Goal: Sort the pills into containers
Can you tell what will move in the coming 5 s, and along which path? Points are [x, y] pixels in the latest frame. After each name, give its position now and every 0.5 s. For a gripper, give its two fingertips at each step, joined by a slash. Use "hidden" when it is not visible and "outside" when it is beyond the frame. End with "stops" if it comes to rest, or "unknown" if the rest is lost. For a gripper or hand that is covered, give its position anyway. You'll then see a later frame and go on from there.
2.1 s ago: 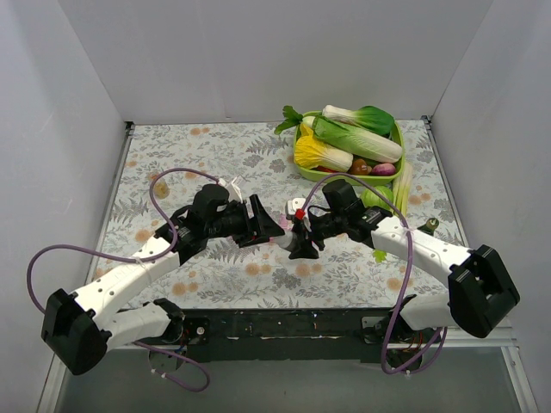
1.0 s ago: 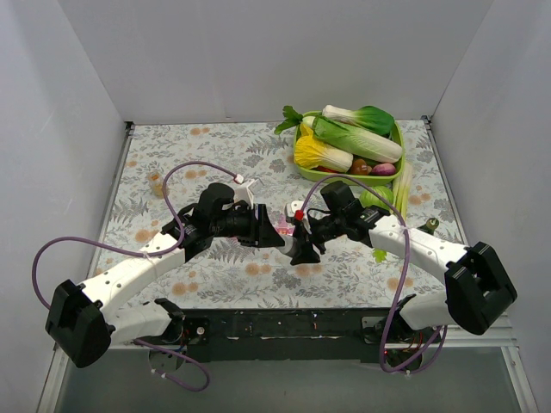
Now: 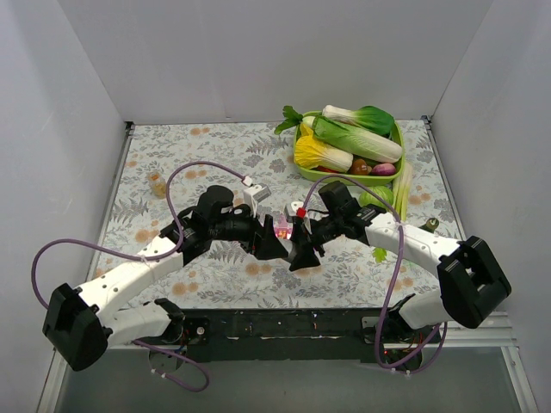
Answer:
robot's left gripper: [275, 243]/[288, 253] [266, 240]/[283, 244] [272, 245]/[285, 237] [273, 244]/[286, 237] [271, 241]/[285, 235] [278, 240]/[286, 238] [282, 248]/[288, 254] [269, 233]/[283, 253] [260, 243]/[281, 230] [268, 240]/[283, 226] [277, 241]/[287, 233]

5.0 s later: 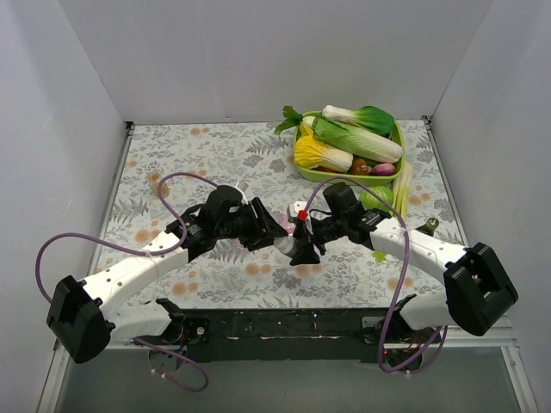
robot's left gripper: [278, 241]/[287, 233] [276, 245]/[292, 235] [280, 244]/[288, 239] [280, 248]/[286, 254] [264, 224]/[278, 249] [265, 237]/[281, 227] [271, 240]/[285, 232] [276, 242]/[287, 238] [281, 242]/[288, 245] [280, 230]/[289, 254] [272, 238]/[289, 252]

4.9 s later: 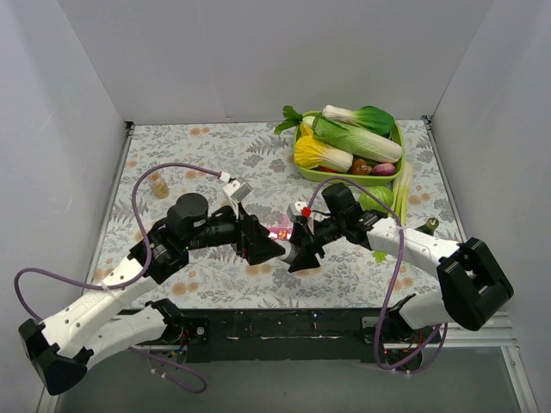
white pill bottle: [290, 253] [292, 255] [290, 253] [290, 252] [245, 239] [187, 223] [157, 213] [152, 206] stops
robot's left gripper: [271, 233]/[286, 250] [276, 245]/[293, 252] [272, 246]/[289, 253] [278, 250]/[287, 253] [261, 245]/[270, 247] [184, 226]/[194, 219] [149, 213]/[160, 203] [145, 203]/[167, 182] [240, 226]/[246, 222] [260, 227]/[263, 224] [259, 228]/[262, 226]
robot's right gripper: [287, 269]/[283, 254] [289, 270]/[286, 256] [288, 270]/[284, 255] [288, 269]/[284, 255] [289, 270]/[283, 246] [296, 256]/[293, 231] [302, 249]/[299, 223] [304, 251]/[303, 225] [295, 239]/[299, 220] [285, 230]/[295, 217] [278, 227]/[286, 219]

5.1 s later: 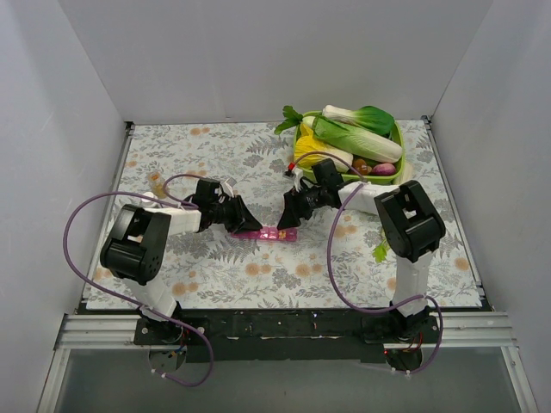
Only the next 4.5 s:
robot's left gripper: [259, 228]/[262, 226] [259, 227]/[260, 226] [259, 227]/[260, 226] [259, 227]/[260, 226] [259, 227]/[261, 226] [260, 227]/[261, 225] [260, 226]/[261, 225] [259, 224]/[263, 221] [228, 171]/[248, 167] [191, 165]/[218, 169]
robot's right gripper: [277, 227]/[285, 220] [277, 227]/[281, 221] [277, 242]/[280, 235] [279, 227]/[279, 226] [277, 235]/[277, 235] [279, 227]/[279, 227] [280, 231]/[280, 231] [285, 222]/[286, 221] [324, 170]/[346, 142] [348, 154]/[377, 138]

